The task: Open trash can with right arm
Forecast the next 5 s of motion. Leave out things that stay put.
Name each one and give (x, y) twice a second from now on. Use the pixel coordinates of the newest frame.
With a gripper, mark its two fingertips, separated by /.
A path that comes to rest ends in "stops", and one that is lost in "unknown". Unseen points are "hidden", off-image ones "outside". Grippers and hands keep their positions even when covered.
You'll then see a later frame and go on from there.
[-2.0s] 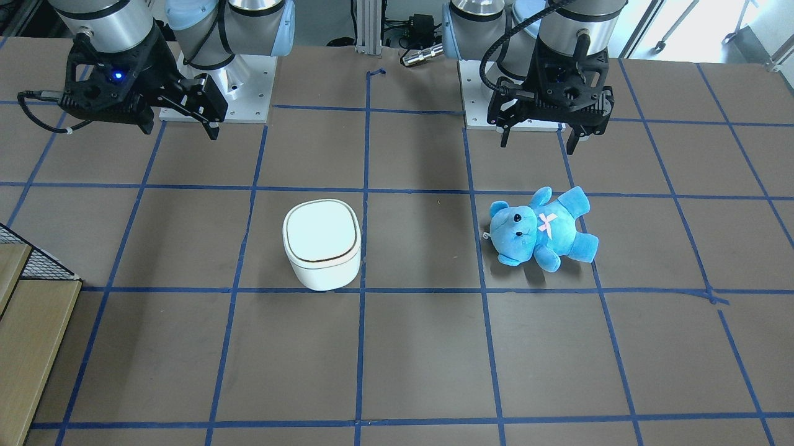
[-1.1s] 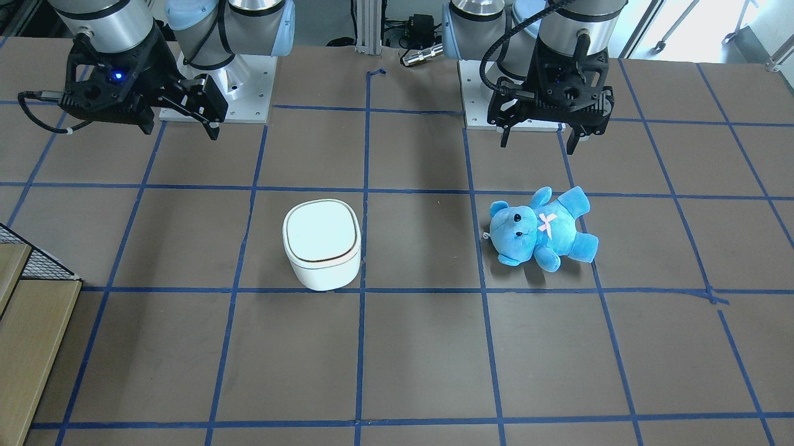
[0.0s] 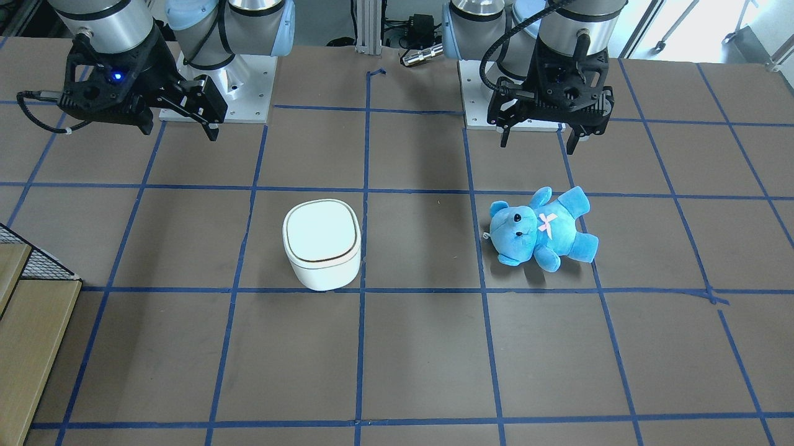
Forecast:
robot's right gripper: (212, 136)/(152, 129) (212, 136)/(152, 129) (213, 136)/(153, 129) (214, 136)/(154, 129) (214, 137)/(154, 130) (217, 140)/(160, 133) (212, 155)/(197, 154) (236, 182)/(235, 182) (270, 210)/(270, 210) (282, 217)/(282, 217) (286, 226)/(286, 226)

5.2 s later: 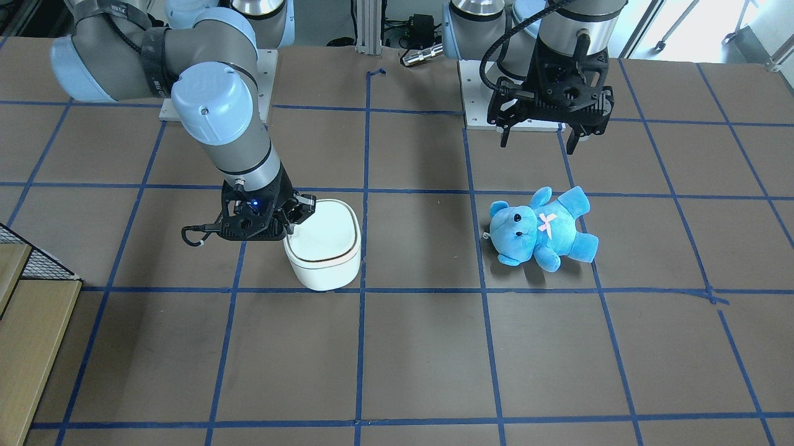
white trash can lid: (320, 229) (320, 229) (320, 229) (320, 229) (320, 229) (320, 229) (322, 227) (328, 221) (333, 216) stops
robot's right gripper: (287, 228)/(287, 228) (288, 231)/(288, 231) (288, 231)/(288, 231) (288, 232)/(288, 232) (290, 226)/(287, 226) (282, 214)/(248, 212) (245, 185)/(187, 178) (223, 153)/(163, 145) (223, 141)/(162, 134) stops

